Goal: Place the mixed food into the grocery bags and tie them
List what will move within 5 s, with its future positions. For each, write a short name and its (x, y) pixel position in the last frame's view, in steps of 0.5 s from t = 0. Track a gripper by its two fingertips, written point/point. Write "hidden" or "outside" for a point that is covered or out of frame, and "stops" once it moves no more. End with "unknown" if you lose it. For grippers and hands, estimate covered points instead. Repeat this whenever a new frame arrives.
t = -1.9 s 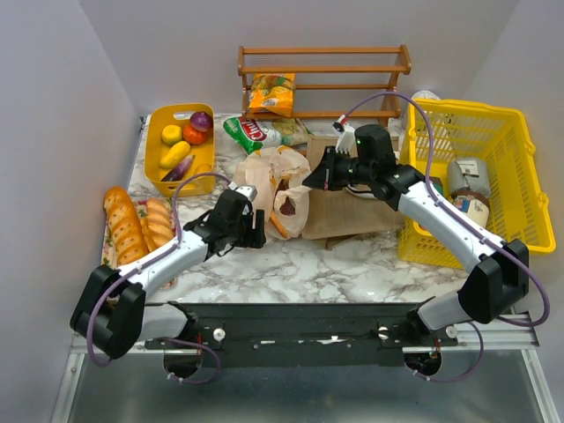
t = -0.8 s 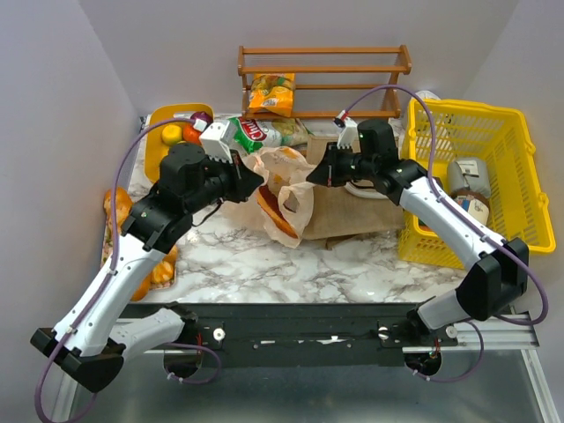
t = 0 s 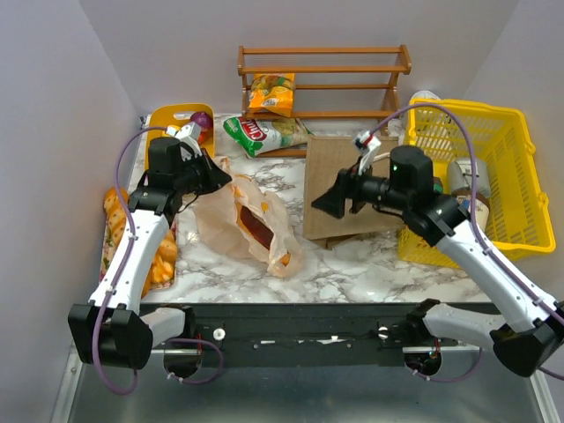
translucent plastic grocery bag: (246, 220) (244, 222) (240, 220) (248, 220) (258, 221) (261, 220) stops
dark red meat slab with orange rim: (261, 234) (256, 236) (253, 230) (265, 234) (281, 239) (287, 241) stops
robot's left gripper: (230, 177)/(230, 177) (226, 174)/(226, 174) (225, 174)/(225, 174) (214, 158)/(214, 158) (196, 151)/(221, 149) (164, 116)/(183, 112) (187, 148)/(197, 148) (193, 169)/(210, 169) (196, 177)/(209, 177) (178, 123)/(196, 123) (272, 168)/(285, 182)
robot's right gripper: (312, 202)/(326, 191) (280, 276)/(288, 257) (265, 284)/(270, 269) (287, 198)/(287, 198) (299, 204)/(299, 204) (301, 202)/(301, 202) (299, 206)/(299, 206) (299, 207)/(299, 207) (299, 207)/(299, 207) (300, 205)/(300, 205) (301, 203)/(301, 203)

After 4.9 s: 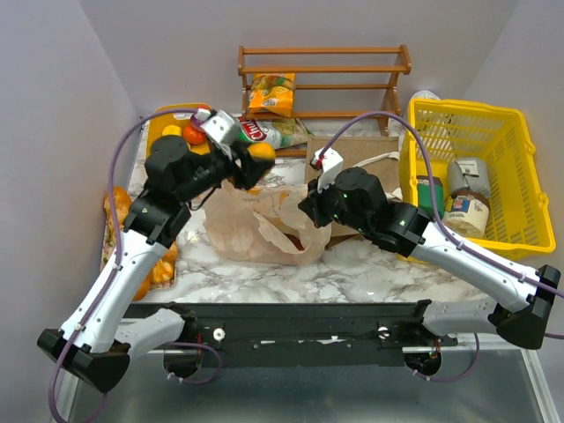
orange fruit: (261, 153) (271, 174) (279, 190) hidden hidden hidden hidden hidden hidden hidden hidden
purple eggplant: hidden hidden (180, 168) (180, 168) (180, 168) (180, 168) (180, 168) (180, 168) (180, 165) (201, 151) (260, 145)
robot's left gripper: (259, 146)/(274, 159) (277, 201)/(289, 212) (267, 184)/(282, 192) (262, 180)/(281, 187) (269, 165)/(292, 185) (173, 107)/(205, 111) (173, 150)/(191, 154) (170, 169)/(186, 173) (172, 174)/(185, 177) (182, 123)/(197, 126) (277, 157)/(287, 169)

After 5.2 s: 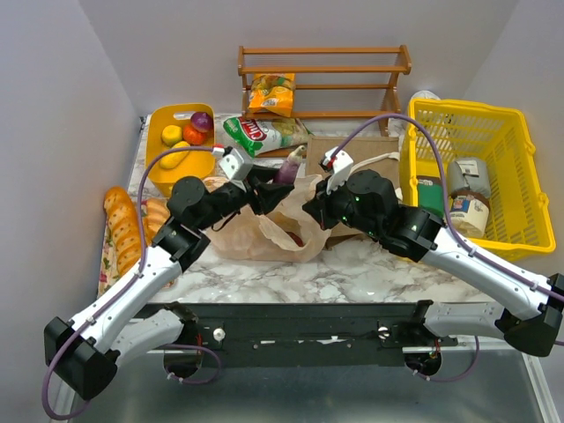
translucent plastic grocery bag: (263, 218) (264, 217) (266, 213) (265, 210) (264, 207) (263, 203) (261, 199) (261, 175) (257, 183) (262, 187) (265, 188)
purple eggplant: (287, 170) (280, 179) (275, 186) hidden hidden hidden hidden hidden (249, 188) stops
dark red meat slab with orange rim: (290, 237) (290, 237) (290, 234) hidden hidden hidden hidden hidden hidden hidden (279, 202)
robot's left gripper: (283, 170)/(293, 182) (273, 181)/(285, 191) (264, 191)/(276, 198) (258, 185)/(282, 202) (206, 158)/(241, 171) (207, 169)/(237, 177) (221, 161)/(221, 161) (199, 129)/(199, 129) (196, 148)/(196, 148) (227, 162)/(227, 162) (238, 174)/(238, 174)
robot's right gripper: (304, 205)/(304, 205) (307, 203)/(307, 203) (311, 197)/(311, 197) (312, 189)/(312, 189) (314, 173)/(314, 173) (313, 169)/(313, 169) (310, 156)/(310, 156) (318, 128)/(318, 128) (284, 149)/(303, 139) (258, 146)/(268, 113) (236, 169)/(231, 138)

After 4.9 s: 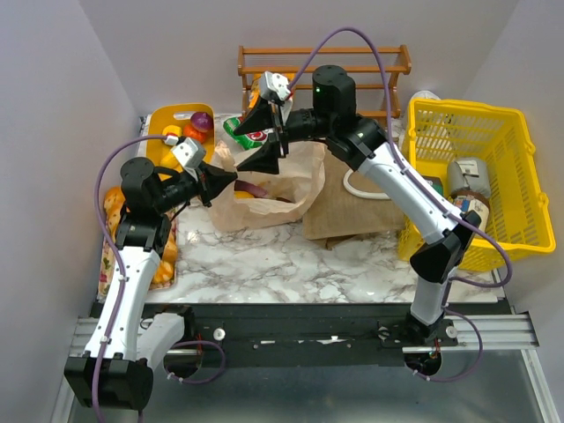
translucent plastic grocery bag: (265, 188) (266, 188) (266, 189) (268, 190) (264, 203) (261, 209) (259, 211) (260, 213) (260, 212) (260, 206) (259, 206)
robot's left gripper: (237, 173)/(237, 173) (239, 176)/(239, 176) (240, 177)/(240, 177) (211, 152)/(235, 178) (226, 133)/(244, 165) (249, 163)/(257, 192) (263, 192)/(272, 211) (264, 186)/(270, 195) (266, 194)/(266, 194) (259, 198)/(259, 198) (248, 197)/(248, 197)
robot's right gripper: (236, 168)/(232, 137) (228, 168)/(223, 141) (222, 162)/(222, 162) (232, 149)/(232, 149) (241, 157)/(241, 157) (240, 157)/(240, 157) (235, 153)/(235, 153) (234, 158)/(234, 158) (247, 143)/(257, 125) (274, 125)/(287, 106) (276, 129)/(276, 129)

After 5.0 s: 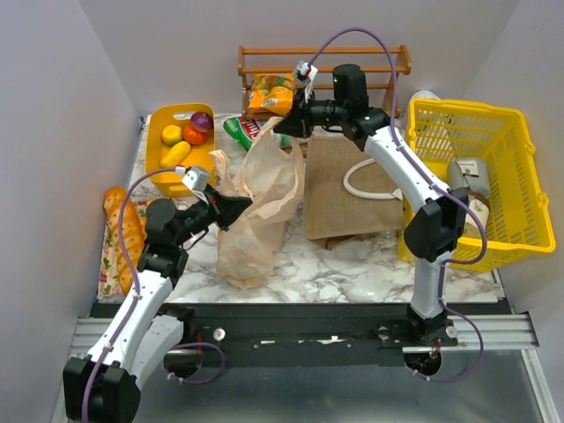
translucent plastic grocery bag: (259, 206) (256, 206) (253, 206) (254, 211) (262, 226) (264, 229) (264, 224) (263, 223) (261, 222) stops
robot's left gripper: (252, 199)/(252, 199) (200, 167)/(200, 167) (213, 158)/(213, 158) (257, 177)/(257, 177) (281, 204)/(281, 204) (276, 205)/(279, 213) (263, 199)/(271, 216) (270, 194)/(277, 212) (274, 193)/(282, 210) (276, 191)/(283, 203) (279, 195)/(279, 195)
robot's right gripper: (275, 129)/(275, 129) (329, 140)/(329, 140) (308, 194)/(308, 194) (282, 187)/(282, 187) (256, 191)/(256, 191) (258, 188)/(258, 188) (265, 175)/(265, 175) (257, 180)/(257, 180) (248, 172)/(248, 172) (246, 171)/(246, 171) (249, 173)/(257, 157)

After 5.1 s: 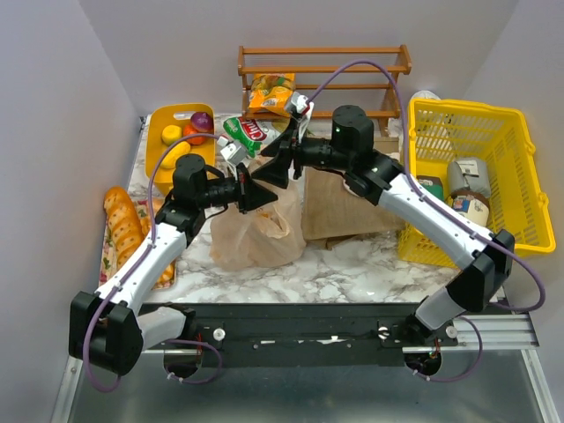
robot's left gripper: (278, 195)/(278, 195) (278, 198)/(278, 198) (280, 200)/(280, 200) (274, 192)/(283, 204) (257, 161)/(277, 182) (278, 173)/(290, 184) (273, 170)/(273, 170) (272, 172)/(272, 172) (246, 172)/(269, 190) (262, 171)/(278, 196) (275, 168)/(285, 190)
robot's right gripper: (252, 174)/(260, 154) (271, 150)/(280, 140) (265, 156)/(269, 153) (265, 160)/(265, 160) (265, 160)/(265, 160) (267, 158)/(267, 158) (281, 154)/(281, 154) (268, 184)/(268, 184) (276, 181)/(276, 181) (277, 173)/(277, 173) (274, 172)/(274, 172)

